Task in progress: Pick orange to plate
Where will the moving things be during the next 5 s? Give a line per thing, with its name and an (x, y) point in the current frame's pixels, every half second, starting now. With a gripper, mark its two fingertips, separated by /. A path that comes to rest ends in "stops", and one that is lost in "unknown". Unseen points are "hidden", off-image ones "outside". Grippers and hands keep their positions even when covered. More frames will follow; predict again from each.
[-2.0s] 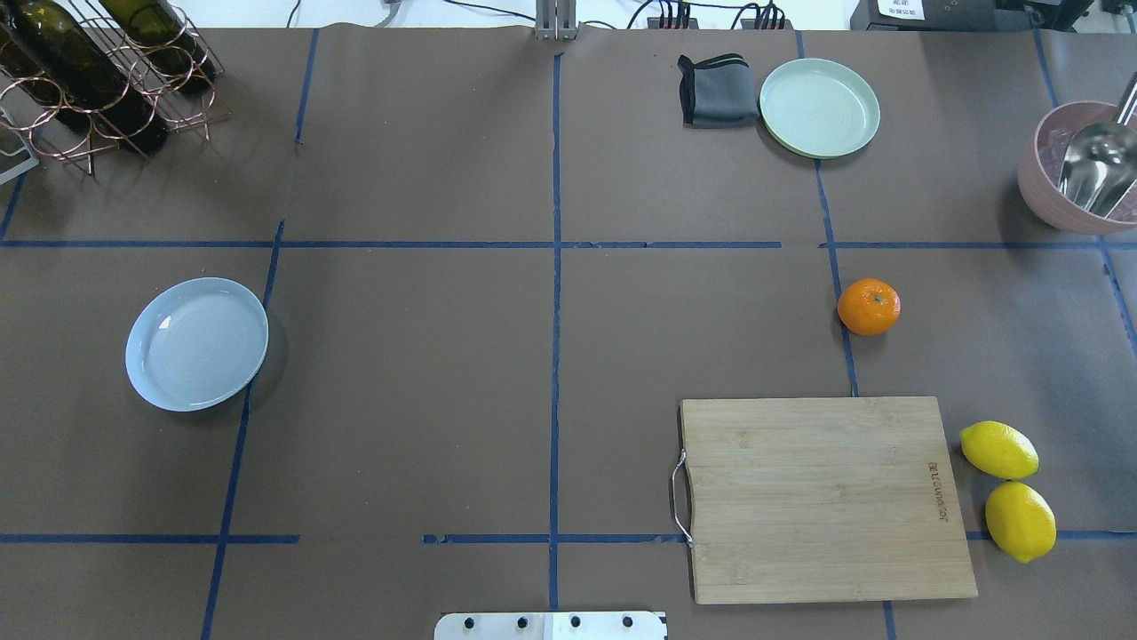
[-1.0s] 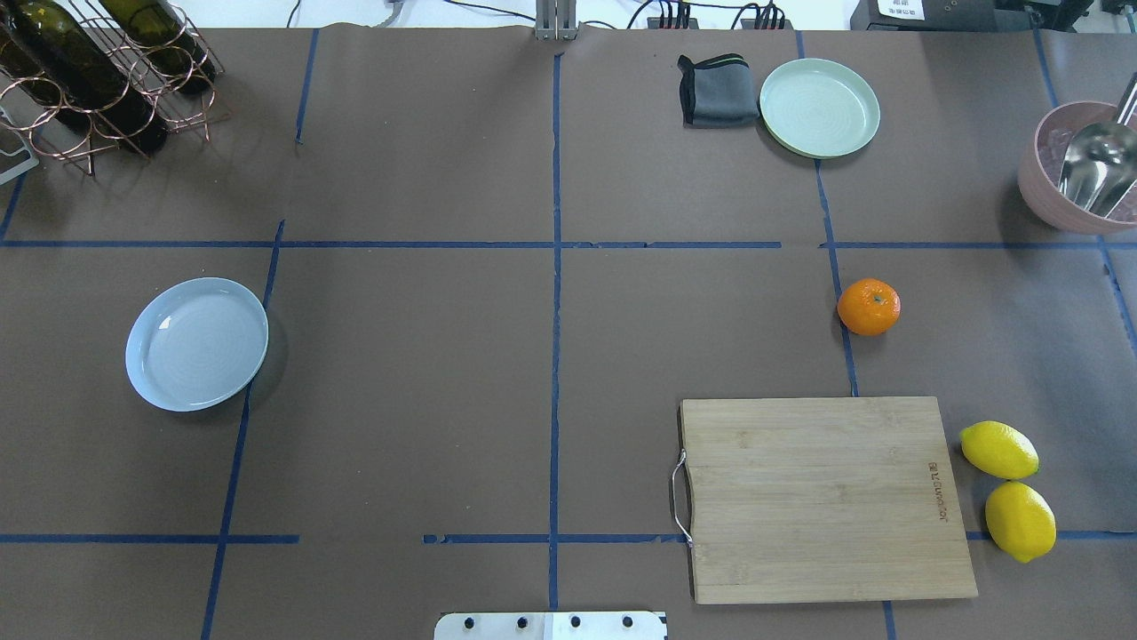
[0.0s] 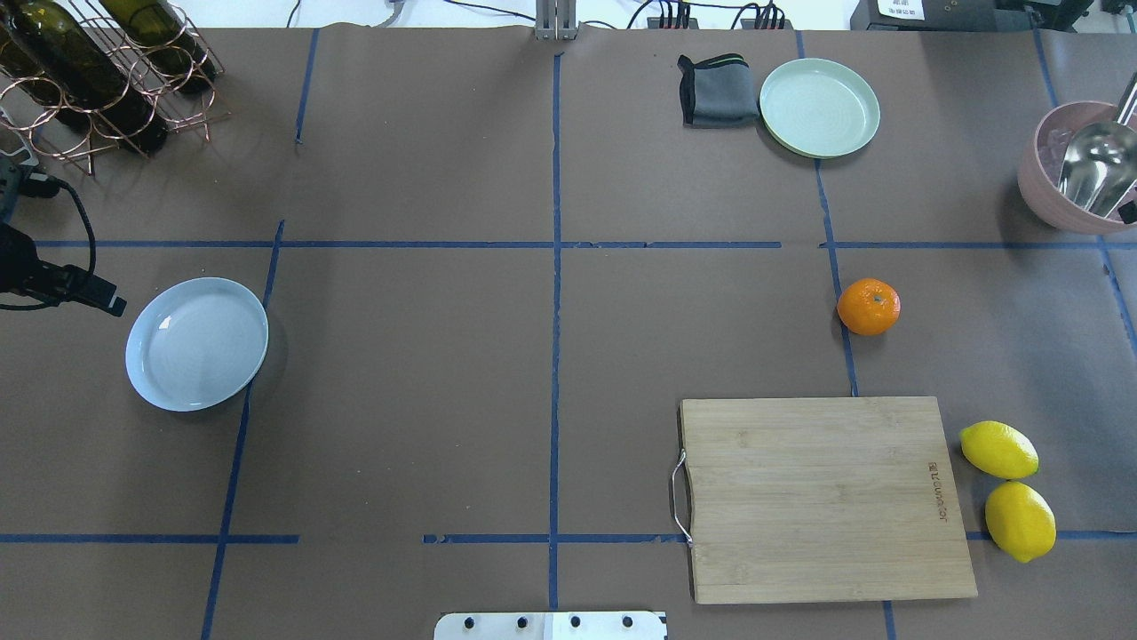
light blue plate: (197, 343) (197, 343) (197, 343) (250, 318) (303, 292) (361, 274) (454, 300) (546, 325) (560, 332) stops
robot's left gripper: (63, 300)/(121, 310) (95, 329)/(150, 337) (112, 340)/(159, 347) (130, 346)/(158, 350) (182, 324)/(184, 325) (312, 283)/(314, 283) (473, 319)/(474, 318) (494, 339)/(495, 339) (490, 351)/(505, 348) (479, 328)/(529, 314) (467, 314)/(527, 296)
robot's right gripper: (1125, 218)/outside (1125, 218)/outside (1125, 219)/outside (1125, 219)/outside (1125, 221)/outside (1123, 223)/outside (1123, 220)/outside (1124, 224)/outside (1101, 218)/outside (1008, 226)/(1068, 227) (870, 247)/(936, 252)

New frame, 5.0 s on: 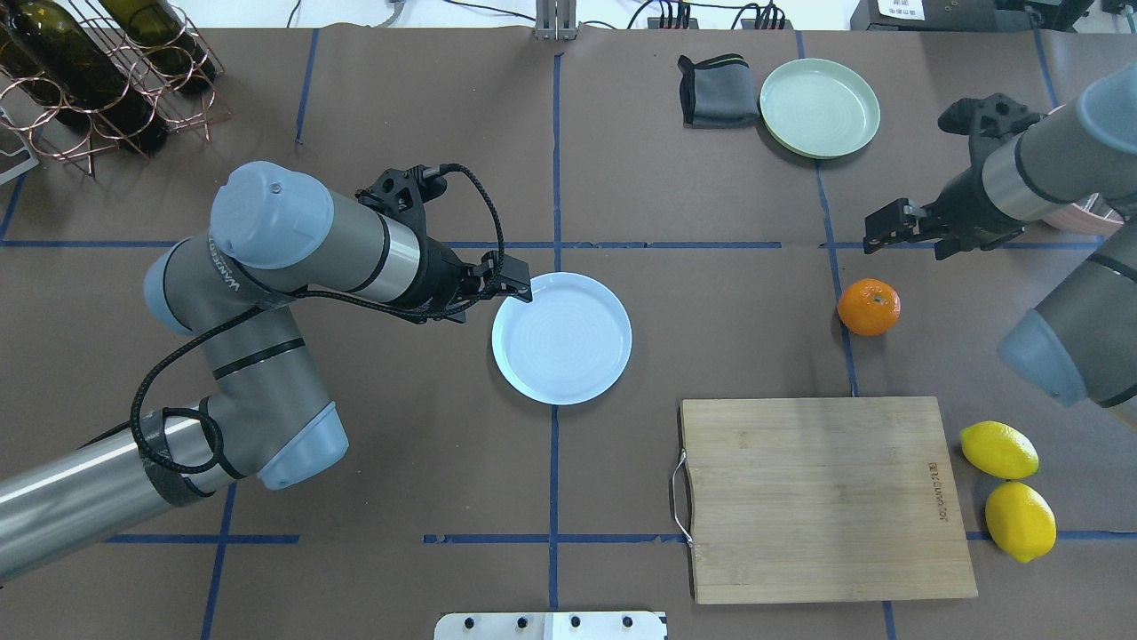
orange: (869, 306) (869, 306) (869, 306) (869, 306) (869, 306) (851, 296) (825, 282) (800, 269) (698, 298) (598, 329) (582, 330)
robot's left gripper: (467, 314)/(527, 296) (463, 315)/(523, 297) (462, 316)/(522, 297) (460, 316)/(520, 298) (459, 316)/(519, 298) (458, 317)/(518, 299) (459, 315)/(519, 297) (449, 307)/(510, 285) (403, 294)/(464, 270) stops
robot's right gripper: (870, 247)/(936, 252) (846, 276)/(911, 280) (832, 293)/(897, 296) (834, 297)/(899, 298) (839, 301)/(904, 302) (839, 307)/(900, 308) (831, 303)/(885, 304) (777, 269)/(832, 276) (654, 275)/(708, 292) (566, 322)/(620, 336) (539, 318)/(592, 333)

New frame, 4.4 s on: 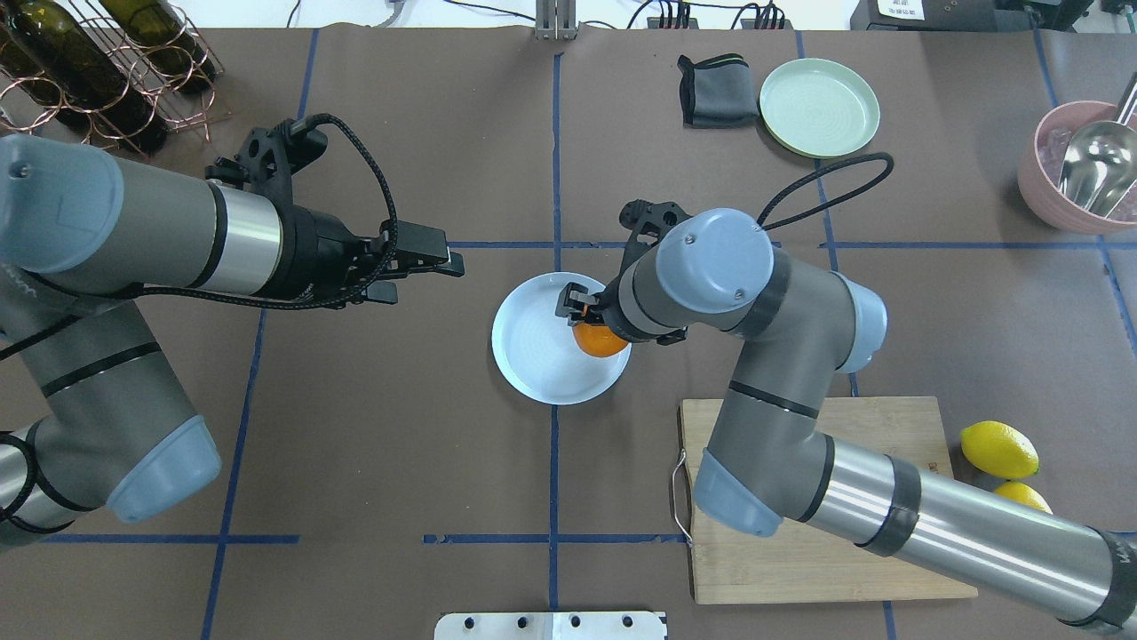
orange: (600, 329) (584, 330) (568, 330) (556, 332) stops
robot's left gripper: (400, 292)/(460, 268) (400, 293)/(460, 268) (400, 293)/(460, 268) (400, 293)/(460, 269) (395, 286)/(456, 261) (338, 268)/(399, 251) (133, 197)/(188, 207) outside outside outside outside
robot's right gripper: (576, 318)/(630, 332) (541, 320)/(594, 335) (539, 319)/(591, 333) (534, 323)/(588, 337) (550, 301)/(617, 321) (686, 228)/(753, 257) (934, 169)/(998, 187) outside outside outside outside

